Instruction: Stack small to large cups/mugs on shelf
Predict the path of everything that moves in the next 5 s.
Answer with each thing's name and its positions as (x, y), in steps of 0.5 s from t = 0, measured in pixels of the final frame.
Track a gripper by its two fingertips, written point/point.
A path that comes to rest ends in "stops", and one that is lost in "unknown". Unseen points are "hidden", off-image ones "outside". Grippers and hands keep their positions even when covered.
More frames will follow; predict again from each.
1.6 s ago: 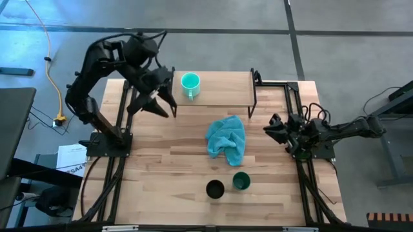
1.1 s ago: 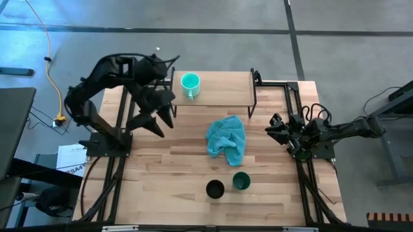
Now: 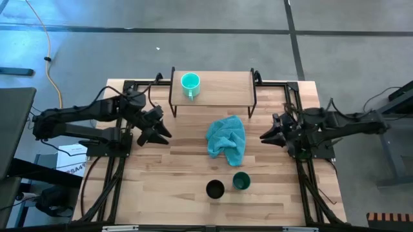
dark green cup: (241, 181) (241, 181) (241, 181) (241, 181) (241, 181) (241, 181) (241, 181) (242, 181) (244, 177) (244, 165) (242, 144)
robot's left gripper: (171, 137)/(168, 144) (170, 141)/(167, 147) (167, 147)/(166, 152) (169, 146)/(166, 151) (160, 130)/(157, 137) (153, 127)/(150, 134) stops
robot's right gripper: (261, 142)/(260, 139) (260, 160)/(259, 158) (255, 172)/(255, 170) (249, 176)/(249, 174) (247, 177)/(248, 175) (247, 175)/(248, 173) (245, 177)/(246, 175) (246, 176)/(247, 175) (249, 173)/(249, 173) (247, 157)/(247, 157) (246, 136)/(246, 136)

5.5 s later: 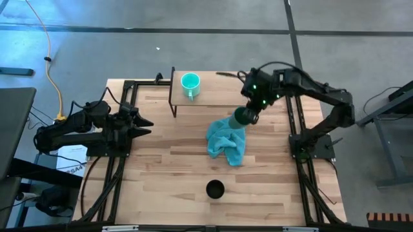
dark green cup: (239, 118) (232, 106) (225, 94) (219, 81) (216, 82) (217, 81) (218, 81) (218, 82) stops
robot's right gripper: (245, 110)/(245, 110) (231, 91)/(231, 91) (228, 86)/(228, 86) (223, 75)/(223, 75) (220, 75)/(220, 75) (221, 74)/(221, 74) (223, 74)/(223, 74) (222, 76)/(222, 76) stops

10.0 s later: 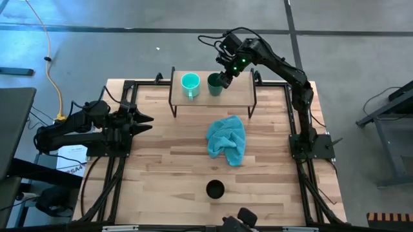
robot's right gripper: (219, 82)/(223, 77) (222, 77)/(226, 73) (227, 75)/(231, 70) (236, 68)/(240, 63) (251, 60)/(254, 54) (258, 56)/(261, 49) (261, 72)/(263, 65) (260, 97)/(259, 89) (255, 115)/(252, 108) (249, 138)/(244, 131) (235, 163)/(231, 158)

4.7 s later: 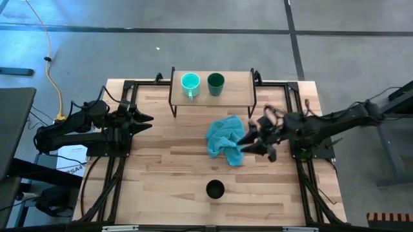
tall black cup: (215, 189) (215, 189) (215, 189) (215, 189) (215, 189) (215, 189) (216, 190) (217, 187) (220, 173) (227, 150) (238, 125)
robot's right gripper: (241, 151)/(237, 145) (234, 169)/(230, 163) (225, 180)/(225, 173) (217, 184)/(218, 177) (217, 185)/(219, 178) (216, 184)/(218, 178) (218, 181)/(218, 180) (220, 177)/(220, 177) (225, 162)/(225, 162) (233, 139)/(233, 139) (244, 116)/(244, 116)

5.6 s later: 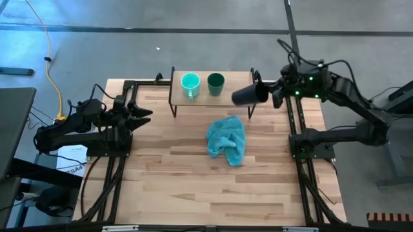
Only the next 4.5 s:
tall black cup: (250, 95) (252, 84) (254, 74) (256, 63) (250, 69) (245, 75) (242, 78) stops
robot's right gripper: (262, 86)/(262, 86) (274, 69)/(274, 69) (272, 61)/(272, 61) (266, 55)/(266, 55) (255, 64)/(255, 64) (250, 67)/(250, 67) (247, 70)/(247, 70) stops

